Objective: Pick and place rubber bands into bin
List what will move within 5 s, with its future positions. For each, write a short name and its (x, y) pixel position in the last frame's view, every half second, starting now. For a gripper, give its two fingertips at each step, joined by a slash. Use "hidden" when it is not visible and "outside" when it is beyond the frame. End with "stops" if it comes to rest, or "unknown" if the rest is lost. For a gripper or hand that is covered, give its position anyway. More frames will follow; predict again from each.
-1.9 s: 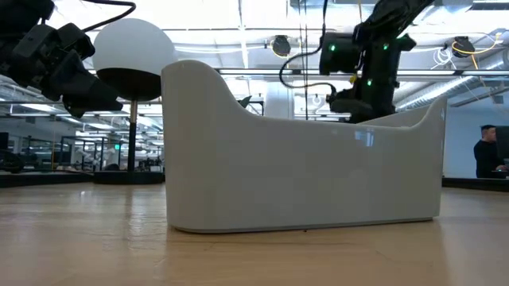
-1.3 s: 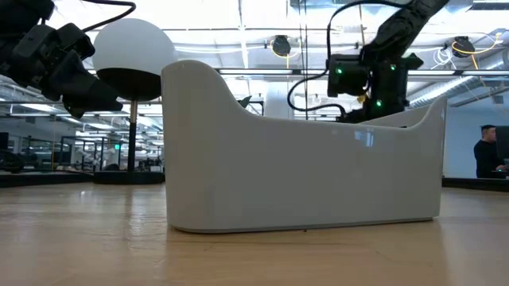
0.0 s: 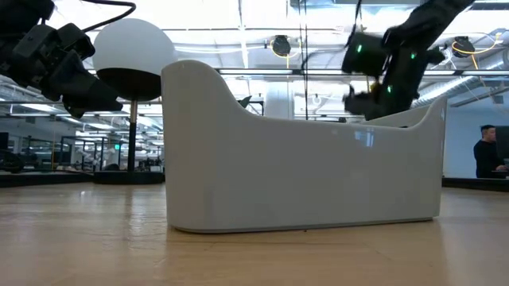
orange rubber band: hidden (324, 29) hidden hidden (278, 79) hidden hidden hidden hidden hidden hidden
robot's right gripper: (368, 167)/(368, 167) (328, 32)/(328, 32) outside outside (275, 70)/(275, 70) (285, 124)/(285, 124) (296, 137)/(295, 138) (299, 136)/(293, 139) (295, 31)/(289, 45) outside outside

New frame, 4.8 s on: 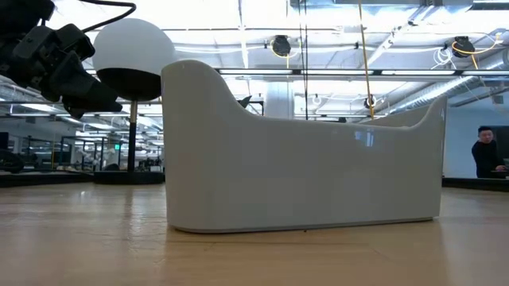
robot's right gripper: outside (312, 47)/(310, 50) (334, 130)/(331, 128) (340, 172)/(338, 169) (332, 171)/(333, 169) (331, 172)/(332, 170) (334, 180)/(336, 178) (329, 176)/(331, 175) (329, 177)/(331, 175) (337, 184)/(339, 182) (330, 191)/(333, 189)

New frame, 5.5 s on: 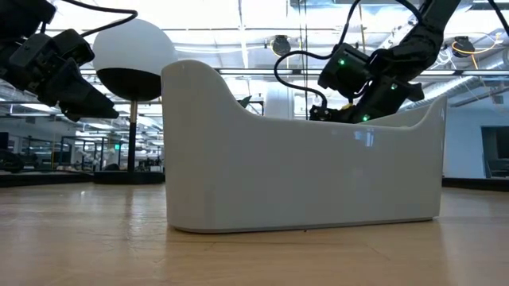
robot's left gripper: (121, 115)/(115, 107) (121, 115)/(115, 106) (121, 115)/(115, 107) (121, 115)/(115, 106) (121, 115)/(115, 107) (121, 115)/(115, 107) (121, 115)/(115, 107) (121, 115)/(115, 107) (121, 114)/(116, 105) (126, 104)/(121, 92) (134, 58)/(125, 40)
robot's right gripper: (334, 201)/(335, 201) (307, 138)/(308, 138) outside outside (309, 31)/(309, 31) (322, 121)/(322, 121) (328, 141)/(326, 142) (326, 88)/(317, 100) outside outside outside/(362, 3)

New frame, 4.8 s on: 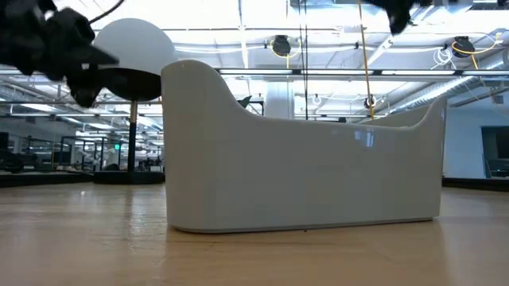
red rubber band: hidden hidden hidden hidden hidden hidden hidden (228, 65) hidden hidden (215, 40)
robot's left gripper: (128, 82)/(120, 65) (158, 47)/(154, 33) (215, 84)/(213, 79) (242, 151)/(243, 152) (233, 184)/(235, 186) (234, 185)/(234, 186) (236, 183)/(236, 184) (236, 93)/(236, 93) outside outside outside
robot's right gripper: outside outside outside/(363, 2) (367, 5)/(362, 16) (367, 6)/(362, 17) (367, 7)/(362, 18) (367, 8)/(362, 18) (367, 7)/(362, 17) (366, 7)/(362, 17) (361, 18)/(359, 27) (356, 28)/(355, 36)

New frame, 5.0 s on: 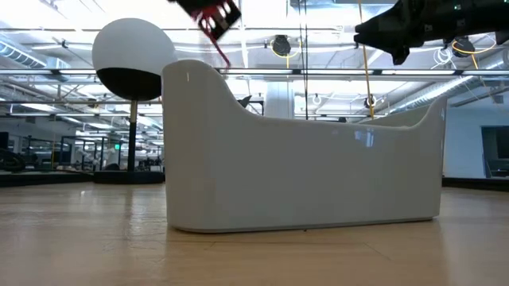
robot's left gripper: outside (219, 116)/(219, 115) (220, 126)/(217, 124) (223, 127)/(219, 124) (235, 93)/(220, 73) outside outside outside (108, 26)/(90, 7) (118, 49)/(102, 32) (121, 71)/(106, 55)
robot's right gripper: (356, 28)/(355, 36) (350, 41)/(349, 49) (348, 45)/(347, 53) (348, 45)/(347, 53) (348, 45)/(347, 52) (357, 12)/(354, 22) (371, 11)/(368, 21) outside/(377, 8) (390, 24)/(385, 34) (395, 18)/(388, 28) (394, 22)/(388, 32)

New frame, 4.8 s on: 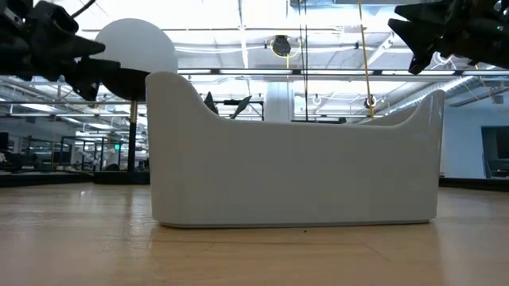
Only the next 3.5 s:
robot's right gripper: (394, 21)/(387, 31) (399, 26)/(392, 36) (387, 69)/(385, 75) (387, 86)/(385, 91) (387, 82)/(385, 87) stops

